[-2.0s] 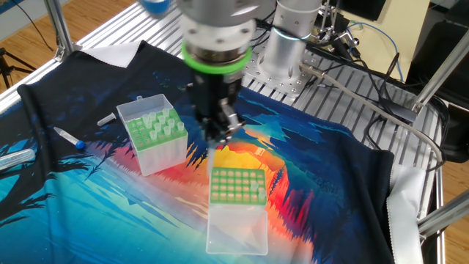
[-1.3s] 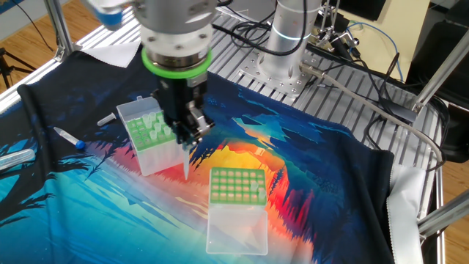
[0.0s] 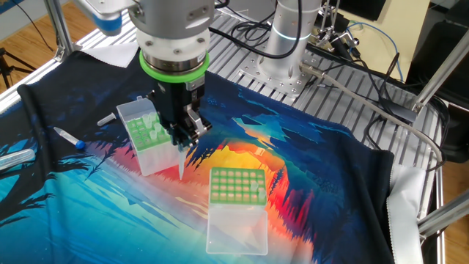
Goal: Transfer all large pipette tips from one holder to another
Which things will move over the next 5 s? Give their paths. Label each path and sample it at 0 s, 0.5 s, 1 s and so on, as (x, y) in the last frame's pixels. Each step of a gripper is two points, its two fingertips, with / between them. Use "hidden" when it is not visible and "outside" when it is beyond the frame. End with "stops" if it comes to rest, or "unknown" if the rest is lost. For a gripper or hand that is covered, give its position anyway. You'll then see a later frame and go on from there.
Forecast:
large clear pipette tip: (181, 162) (177, 158) (169, 147) (157, 127) (145, 113) (137, 111) (141, 113) (141, 115) (143, 118) (144, 122) (146, 125)
gripper: (180, 145)/(176, 142) (180, 145)/(176, 142) (168, 135)/(165, 132) (151, 108)/(148, 105) (140, 94)/(136, 91) (132, 90)/(128, 88) (136, 92)/(132, 90) (138, 93)/(134, 91) (136, 97)/(132, 95) (138, 101)/(134, 99) (140, 107)/(137, 105)

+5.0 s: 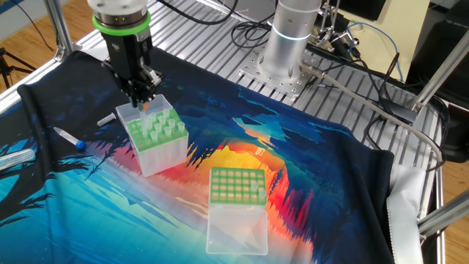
gripper: (141, 107)/(137, 106) (143, 110)/(139, 108) (146, 111)/(139, 107) (148, 111)/(146, 109) (161, 114)/(161, 114) (168, 115)/(168, 115) (173, 112)/(173, 112) (174, 112)/(174, 112) stops

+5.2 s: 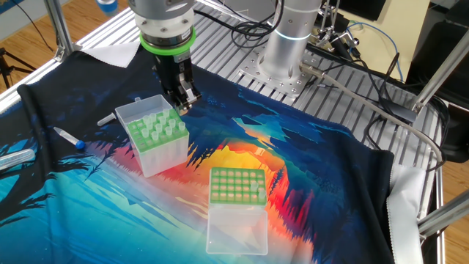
gripper: (181, 110)/(181, 110) (187, 110)/(187, 110) (193, 116)/(193, 116) (202, 126)/(202, 126) (208, 131)/(208, 131) (209, 131)/(209, 131) (208, 131)/(208, 131) (208, 131)/(208, 131) (210, 134)/(210, 134) (223, 162)/(223, 162) (239, 174)/(239, 174)

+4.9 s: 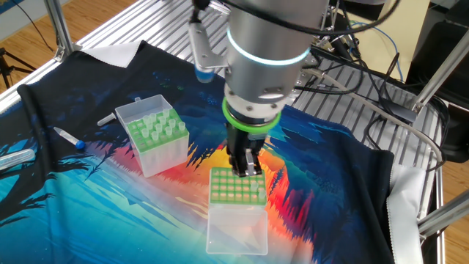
gripper: (237, 171)/(237, 171) (249, 180)/(248, 180) (253, 187)/(253, 178) (254, 188)/(253, 172) (253, 181)/(253, 181) (253, 181)/(253, 181) (254, 181)/(254, 181) (255, 187)/(254, 179) (255, 188)/(254, 173) (256, 190)/(254, 174) (256, 191)/(255, 177)

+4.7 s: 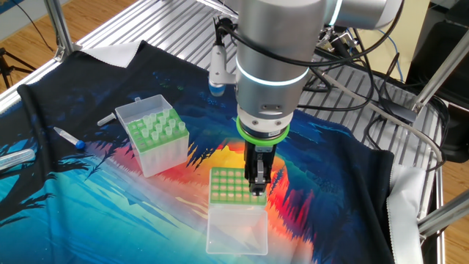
large clear pipette tip: hidden (254, 191) (254, 191) (255, 191) (254, 190) (252, 188) (248, 185) (245, 182) (244, 182) stops
large clear pipette tip: (262, 195) (262, 195) (262, 195) (263, 194) (262, 195) (259, 197) (254, 198) (250, 198) (250, 198) (248, 198) (246, 198)
green tip holder with clear lid: (237, 210) (238, 210) (239, 209) (239, 209) (238, 210) (235, 212) (230, 213) (226, 213) (226, 213) (224, 213) (222, 213)
gripper: (256, 190)/(255, 174) (256, 190)/(255, 178) (256, 186)/(255, 182) (256, 185)/(256, 181) (257, 181)/(257, 177) (258, 175)/(258, 171) (252, 169)/(251, 164) (247, 164)/(246, 159) stops

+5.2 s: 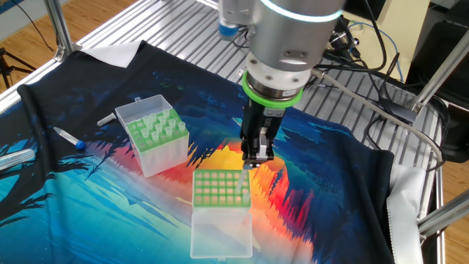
large clear pipette tip: (240, 181) (241, 172) (242, 163) (243, 155) (229, 149) (211, 146) (191, 146) (178, 147) (171, 148) stops
gripper: (247, 163)/(247, 159) (247, 164)/(246, 160) (248, 154)/(247, 149) (248, 137)/(247, 133) (240, 127)/(238, 123) (216, 122)/(214, 118) (191, 121)/(188, 118) (175, 122)/(172, 119) (167, 124)/(164, 121) stops

